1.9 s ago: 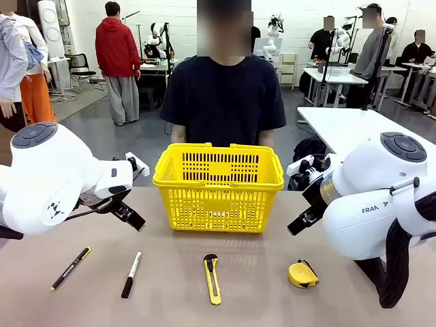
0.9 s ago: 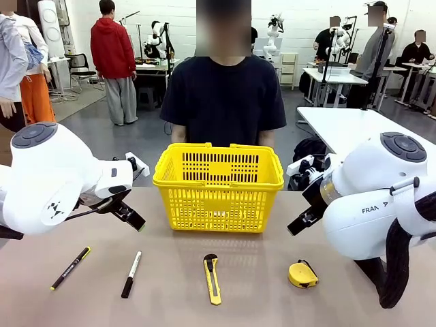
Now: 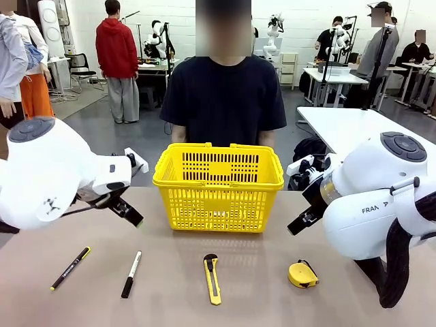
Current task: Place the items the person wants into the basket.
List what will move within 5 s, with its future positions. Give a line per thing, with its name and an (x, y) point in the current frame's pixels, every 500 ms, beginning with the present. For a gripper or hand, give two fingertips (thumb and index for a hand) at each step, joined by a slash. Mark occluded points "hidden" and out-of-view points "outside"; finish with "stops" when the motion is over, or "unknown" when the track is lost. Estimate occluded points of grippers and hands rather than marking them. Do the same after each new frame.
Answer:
hand on the right: outside outside outside outside outside outside outside outside outside (244, 114)/(241, 115) (221, 187)/(220, 208)
robot's left gripper: (138, 221)/(115, 205) (88, 155)/(57, 128) (75, 136)/(42, 108) (76, 135)/(44, 108) outside outside outside outside stops
robot's right gripper: (314, 215)/(291, 230) (386, 152)/(356, 173) (419, 98)/(381, 127) (420, 100)/(383, 127) (430, 134)/(435, 145) outside outside outside stops

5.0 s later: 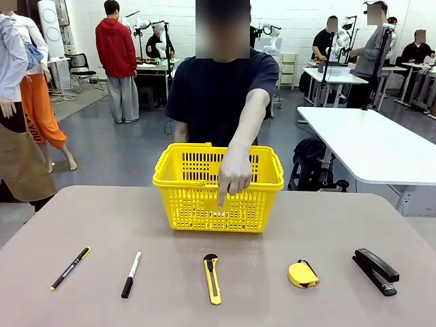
hand on the right: (221, 187)/(220, 208) (221, 189)/(220, 213) (215, 185)/(216, 209) (213, 185)/(215, 208) (215, 182)/(217, 205) (216, 181)/(217, 203) (212, 185)/(213, 207) (215, 185)/(216, 206) (217, 184)/(217, 205) (231, 154)/(232, 169) (249, 114)/(251, 121)
robot's left gripper: outside outside (59, 114)/(60, 92) (133, 193)/(112, 173) (181, 207)/(149, 193) (182, 211)/(151, 196) (188, 209)/(155, 197) (225, 247)/(185, 245) (225, 262)/(187, 259) (233, 266)/(196, 263) (228, 280)/(191, 276)

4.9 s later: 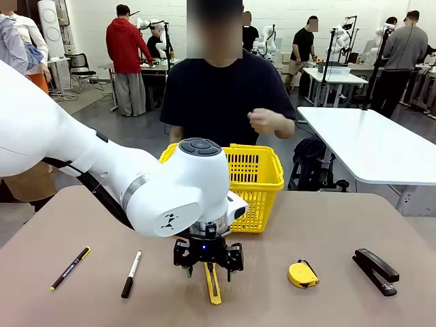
yellow utility knife: (213, 279) (213, 279) (211, 279) (208, 279) (208, 280) (182, 238) (193, 176) (205, 136) (208, 134) (197, 152) (199, 166)
robot's left gripper: (229, 277)/(191, 274) (227, 287)/(191, 283) (221, 288)/(191, 283) (215, 285)/(202, 283) (212, 286)/(204, 284) (186, 248)/(175, 241) (192, 166)/(184, 161) (203, 141)/(196, 139) (206, 139)/(199, 137) (192, 158)/(187, 155) (196, 170)/(191, 166)

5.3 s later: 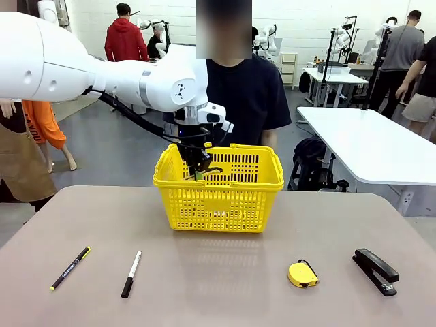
yellow utility knife: (203, 174) (205, 192) (207, 210) (208, 213) stops
robot's left gripper: (198, 179)/(193, 176) (197, 190)/(191, 186) (200, 189)/(189, 181) (204, 184)/(187, 173) (206, 163)/(185, 155) (170, 121)/(145, 116) (154, 140)/(127, 133) (155, 141)/(128, 134) (102, 123)/(93, 111) outside outside

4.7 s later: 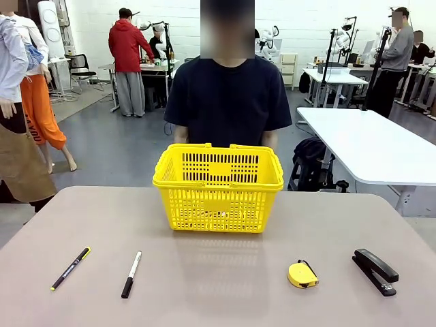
hand on the left: outside outside outside outside (142, 185)/(131, 197) (142, 199)/(134, 218) (142, 204)/(134, 226) (142, 202)/(134, 223) (144, 199)/(136, 220) (147, 196)/(138, 217) (149, 195)/(139, 215)
robot's left gripper: outside outside outside outside outside outside outside (85, 138)/(76, 121) (123, 190)/(99, 177) (124, 206)/(99, 193) (124, 201)/(98, 189)

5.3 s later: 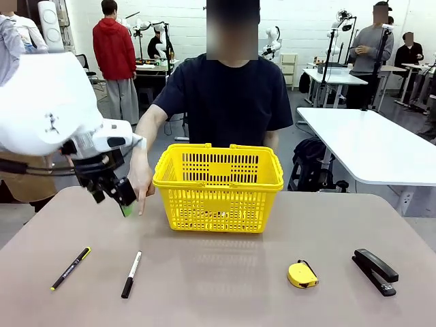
white marker with black cap: (131, 275) (131, 275) (131, 275) (131, 275) (131, 275) (129, 275) (101, 236) (73, 197) (107, 165) (173, 141) (197, 139)
hand on the left: (150, 194)/(140, 215) (150, 194)/(140, 215) (148, 192)/(139, 212) (152, 184)/(142, 201) (168, 181)/(161, 191) outside outside outside outside outside outside
robot's left gripper: (128, 215)/(102, 203) (144, 255)/(110, 250) (144, 264)/(110, 259) (147, 271)/(115, 266) (143, 271)/(123, 267) (137, 268)/(131, 267) (133, 267)/(129, 266) (86, 200)/(83, 198) (108, 166)/(105, 163) (191, 135)/(189, 132) (206, 144)/(204, 142)

